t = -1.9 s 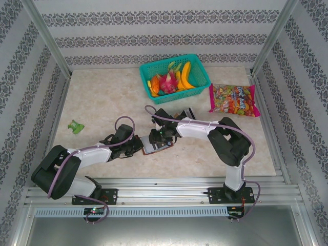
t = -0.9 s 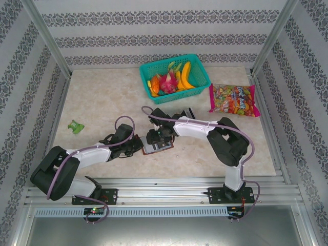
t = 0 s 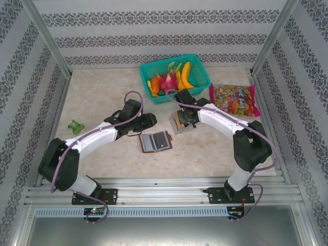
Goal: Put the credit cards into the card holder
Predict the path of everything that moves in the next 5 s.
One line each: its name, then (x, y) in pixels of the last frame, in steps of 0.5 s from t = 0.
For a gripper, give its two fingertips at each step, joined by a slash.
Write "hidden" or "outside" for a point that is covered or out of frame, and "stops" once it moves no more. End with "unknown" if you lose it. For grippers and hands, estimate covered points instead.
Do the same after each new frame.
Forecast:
clear plastic card tray: (183, 120) (183, 120) (183, 120) (183, 120) (183, 120) (184, 120) (184, 120) (184, 120) (185, 120) (189, 118) (190, 118)
robot's left gripper: (148, 124)/(155, 121) (162, 121)/(170, 117) (167, 122)/(174, 117) (169, 123)/(175, 118) (169, 123)/(175, 119) stops
robot's right gripper: (184, 118)/(192, 117) (184, 117)/(191, 115) (184, 119)/(191, 116) (186, 117)/(191, 115) (187, 117)/(190, 115) (188, 116)/(190, 115) (188, 115)/(189, 115) (187, 115)/(188, 115) (189, 115)/(190, 114) stops

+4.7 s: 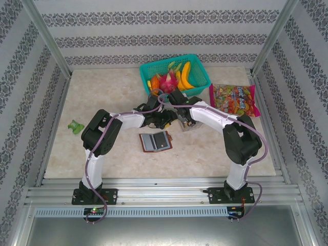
black credit card: hidden hidden hidden hidden hidden (184, 118) (179, 122) (173, 128) (166, 133) (166, 136) (167, 136)
robot's left gripper: (171, 124)/(177, 119) (173, 122)/(180, 117) (176, 123)/(182, 118) (176, 123)/(182, 118) (177, 123)/(182, 118) (177, 123)/(183, 119) (174, 119)/(181, 115) (147, 131)/(156, 126) (135, 143)/(144, 138) (139, 145)/(145, 142) (141, 145)/(144, 144)
robot's right gripper: (190, 115)/(192, 113) (190, 116)/(195, 114) (192, 117)/(197, 114) (193, 115)/(198, 113) (194, 114)/(197, 113) (194, 112)/(194, 112) (195, 110)/(195, 110) (178, 125)/(178, 125) (167, 133)/(167, 133) (170, 133)/(170, 133) (171, 134)/(171, 134)

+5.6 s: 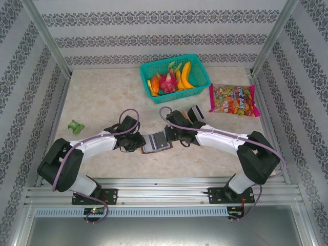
black credit card: (167, 134) (166, 135) (161, 136) (157, 138) (159, 135) (162, 130) (161, 131) (159, 136) (157, 138) stops
robot's left gripper: (141, 145)/(144, 144) (141, 146)/(144, 144) (141, 146)/(144, 145) (141, 145)/(144, 143) (134, 144)/(141, 140) (137, 145)/(145, 141) (139, 146)/(145, 143) stops
robot's right gripper: (170, 133)/(170, 133) (169, 134)/(169, 134) (166, 133)/(166, 133) (160, 137)/(160, 137) (161, 135)/(161, 135) (168, 130)/(168, 130) (163, 133)/(163, 133) (161, 138)/(161, 138) (159, 137)/(159, 137) stops

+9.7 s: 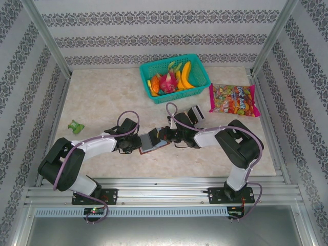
black credit card: (154, 137) (156, 137) (154, 138) (154, 139) (153, 140) (150, 141) (148, 141) stops
robot's left gripper: (137, 146)/(140, 145) (137, 146)/(140, 145) (138, 146)/(140, 145) (138, 146)/(140, 145) (138, 146)/(140, 145) (137, 146)/(140, 145) (138, 146)/(140, 145) (137, 146)/(140, 145) (134, 143)/(138, 142) (144, 127)/(150, 125) (154, 126)/(161, 122)
robot's right gripper: (158, 136)/(158, 136) (159, 135)/(159, 135) (158, 137)/(158, 137) (158, 139)/(158, 139) (157, 139)/(157, 139) (150, 140)/(150, 140) (152, 141)/(154, 141) (150, 142)/(151, 142) (160, 128)/(165, 128) (180, 119)/(187, 117) (183, 120)/(190, 118)

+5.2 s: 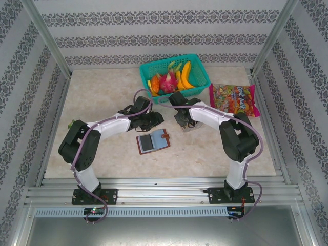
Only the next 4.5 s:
robot's right gripper: (184, 121)/(190, 118) (185, 119)/(190, 117) (186, 118)/(190, 116) (188, 117)/(190, 115) (189, 116)/(191, 114) (188, 116)/(191, 114) (188, 117)/(191, 115) (190, 116)/(193, 114) (191, 115)/(193, 114) (192, 113)/(192, 113)

